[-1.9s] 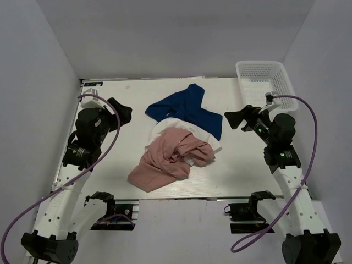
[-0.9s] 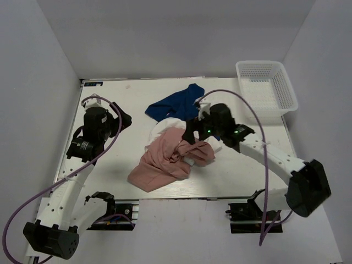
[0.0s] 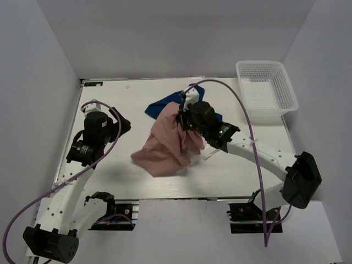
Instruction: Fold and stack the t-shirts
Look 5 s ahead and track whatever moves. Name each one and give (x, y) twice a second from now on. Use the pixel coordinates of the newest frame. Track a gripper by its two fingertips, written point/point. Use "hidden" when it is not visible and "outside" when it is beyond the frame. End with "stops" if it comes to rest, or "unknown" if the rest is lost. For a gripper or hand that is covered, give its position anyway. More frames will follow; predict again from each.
pink t-shirt: (169, 142) (226, 54) (257, 83) (264, 94) stops
white t-shirt: (180, 142) (180, 142) (180, 142) (180, 142) (180, 142) (178, 144) (212, 95) (260, 61) (270, 75) (266, 84) (266, 84)
robot's left gripper: (113, 132)/(128, 122) (109, 133)/(125, 122) (106, 135)/(121, 124) (106, 136)/(121, 124) (111, 136)/(126, 125) (112, 137)/(128, 125) (112, 138)/(127, 126) (113, 138)/(129, 127) (126, 122)/(141, 114) (139, 116)/(153, 110) (151, 111)/(151, 111)
robot's right gripper: (178, 115)/(178, 115) (240, 36)/(240, 36) (274, 57)/(274, 57) (261, 71)/(279, 73) (182, 121)/(194, 111) (185, 139)/(185, 139) (213, 73)/(213, 73) (294, 23)/(294, 23) (266, 82)/(266, 82) (243, 68)/(261, 65) (198, 82)/(212, 79)

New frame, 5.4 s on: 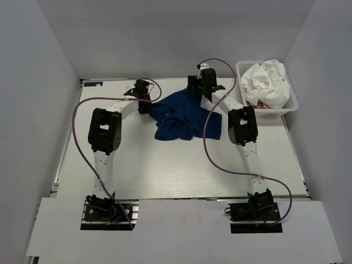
blue t-shirt with cartoon print: (186, 115) (186, 112) (187, 104) (185, 103) (180, 123) (177, 125) (176, 124) (177, 124) (182, 124) (187, 125) (185, 127)
robot's left gripper: (150, 112)/(150, 112) (147, 105)/(147, 105) (127, 74)/(127, 74) (83, 72)/(83, 72) (111, 111)/(120, 105) (113, 118)/(129, 107) (133, 121)/(148, 115) (131, 129)/(146, 123) (123, 134)/(138, 128) (120, 144)/(135, 137) (116, 147)/(131, 137)
robot's right gripper: (188, 90)/(201, 89) (199, 93)/(199, 93) (230, 59)/(230, 59) (248, 62)/(248, 62) (193, 81)/(202, 79) (195, 107)/(209, 104) (189, 139)/(203, 136) (191, 136)/(191, 136) (218, 115)/(218, 115) (232, 102)/(233, 103) (215, 104)/(229, 105)

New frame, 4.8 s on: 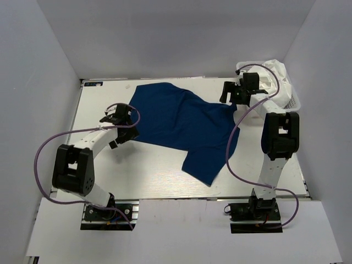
blue t-shirt with cartoon print: (186, 127) (185, 127) (185, 127) (183, 124) (179, 120) (181, 123) (183, 125) (184, 126) (190, 123) (186, 112) (181, 125)
robot's left gripper: (117, 145)/(133, 138) (110, 149)/(124, 139) (110, 144)/(121, 134) (118, 134)/(118, 134) (105, 100)/(105, 100) (120, 132)/(133, 121) (142, 158)/(157, 151) (150, 154)/(155, 153) (152, 137)/(152, 137) (119, 72)/(119, 72) (49, 68)/(49, 68)
robot's right gripper: (220, 100)/(234, 101) (198, 129)/(211, 126) (192, 168)/(206, 162) (202, 166)/(202, 166) (210, 116)/(210, 116) (217, 126)/(217, 126) (220, 138)/(220, 138) (223, 140)/(223, 140) (226, 132)/(226, 132) (263, 88)/(263, 88) (329, 63)/(329, 63)

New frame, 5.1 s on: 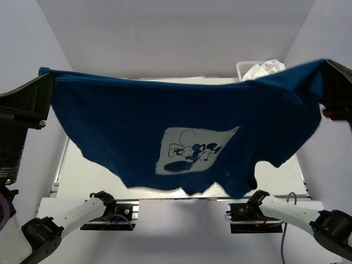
blue t-shirt with cartoon print: (180, 128) (184, 146) (184, 144) (184, 144) (184, 143) (183, 142) (182, 142) (180, 141) (180, 141) (178, 143) (175, 144)
robot's left gripper: (52, 68)/(52, 68) (135, 81)/(135, 81) (120, 103)/(134, 94) (131, 112)/(146, 104) (135, 130)/(149, 123) (133, 130)/(148, 124) (130, 131)/(145, 125) (117, 133)/(132, 127) (113, 127)/(128, 121) (118, 125)/(132, 119) (119, 129)/(134, 122)
robot's right gripper: (322, 54)/(322, 54) (219, 60)/(219, 60) (202, 89)/(217, 85) (199, 96)/(214, 94) (196, 105)/(209, 104) (187, 78)/(199, 80) (197, 80)/(212, 81) (213, 111)/(229, 112) (218, 116)/(227, 117) (210, 119)/(211, 119) (181, 128)/(196, 124)

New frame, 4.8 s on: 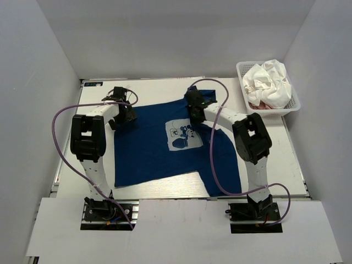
blue t-shirt with cartoon print: (176, 144) (174, 144) (175, 144) (176, 144) (171, 145) (166, 146) (165, 147) (164, 147) (165, 146) (168, 144) (170, 143)
robot's left gripper: (118, 129)/(133, 122) (123, 128)/(138, 121) (151, 117)/(165, 112) (145, 128)/(160, 124) (144, 129)/(159, 125) (139, 131)/(154, 127) (137, 133)/(153, 129) (137, 133)/(152, 129) (136, 133)/(151, 130) (133, 134)/(149, 130) (133, 133)/(149, 129)
robot's right gripper: (194, 122)/(196, 122) (182, 130)/(197, 126) (197, 134)/(209, 128) (211, 132)/(211, 132) (199, 129)/(199, 129) (168, 150)/(179, 143) (179, 130)/(191, 128) (182, 135)/(191, 132) (192, 124)/(192, 124) (216, 104)/(216, 104) (217, 113)/(231, 106)

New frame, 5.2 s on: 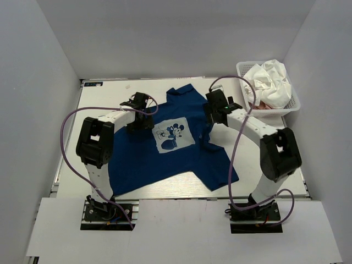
blue t-shirt with cartoon print: (170, 142) (170, 142) (171, 141) (172, 140) (172, 140) (173, 141) (175, 144) (175, 145) (175, 145) (179, 125) (178, 124)
robot's left gripper: (133, 132)/(149, 129) (134, 131)/(150, 128) (133, 131)/(149, 128) (134, 128)/(149, 125) (135, 127)/(151, 125) (136, 128)/(152, 125) (137, 127)/(153, 125) (123, 123)/(140, 118) (114, 128)/(128, 121) (124, 100)/(137, 95) (116, 117)/(131, 109)
robot's right gripper: (214, 120)/(230, 116) (200, 122)/(214, 122) (200, 114)/(214, 115) (217, 106)/(231, 109) (208, 122)/(223, 123) (221, 150)/(221, 150) (228, 163)/(240, 169) (209, 121)/(225, 124) (200, 111)/(214, 113) (213, 95)/(225, 99) (193, 103)/(208, 98)

